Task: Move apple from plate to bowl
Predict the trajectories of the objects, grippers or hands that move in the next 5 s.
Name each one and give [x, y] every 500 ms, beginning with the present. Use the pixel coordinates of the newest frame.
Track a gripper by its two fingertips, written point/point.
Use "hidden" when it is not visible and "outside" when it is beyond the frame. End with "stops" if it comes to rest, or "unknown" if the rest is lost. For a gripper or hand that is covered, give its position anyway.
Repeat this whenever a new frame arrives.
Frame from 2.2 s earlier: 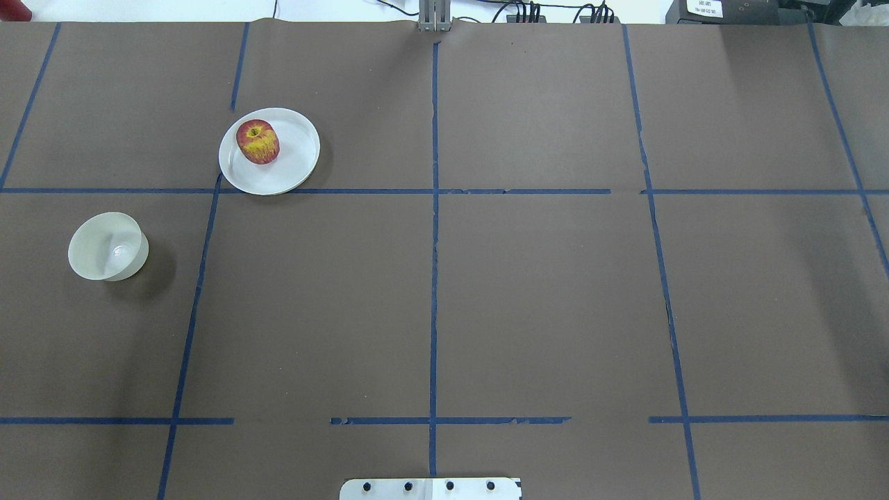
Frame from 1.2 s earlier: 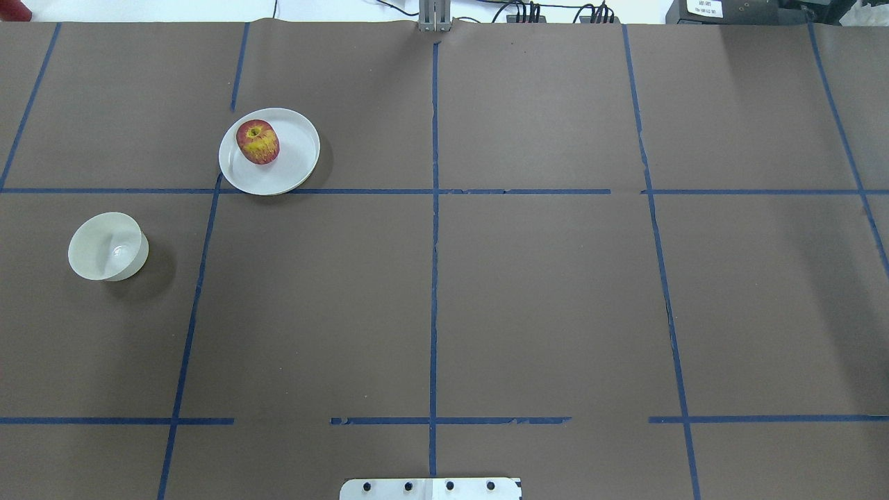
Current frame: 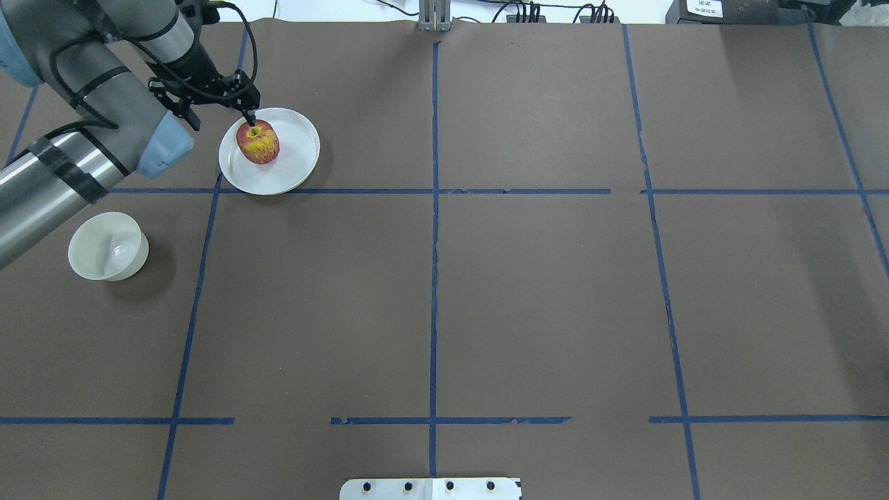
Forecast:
red and yellow apple: [257, 142] [257, 142] [257, 142] [257, 142] [249, 138] [206, 128] [142, 174] [80, 239] [94, 250] [107, 243] [115, 238]
robot's left gripper: [201, 126]/[252, 122] [222, 127]/[270, 123] [231, 140]/[278, 136] [237, 149]/[283, 145] [241, 141]/[275, 138] [191, 136]/[229, 133] [100, 199]/[140, 196] [63, 245]/[103, 242] [79, 257]/[118, 253] [92, 249]/[130, 246] [80, 247]/[131, 245]

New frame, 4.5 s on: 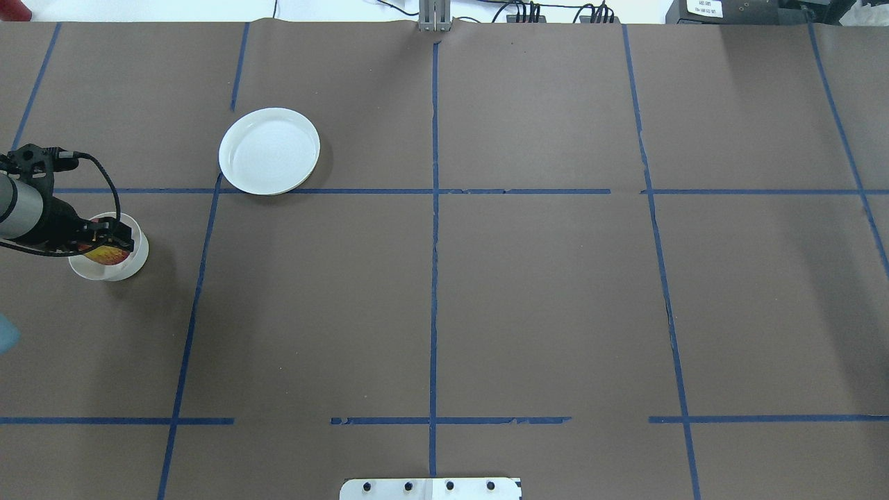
robot's left gripper: [92, 249]/[130, 246] [80, 247]/[131, 245] [48, 216]/[100, 220] outside/[7, 174] outside outside outside stops

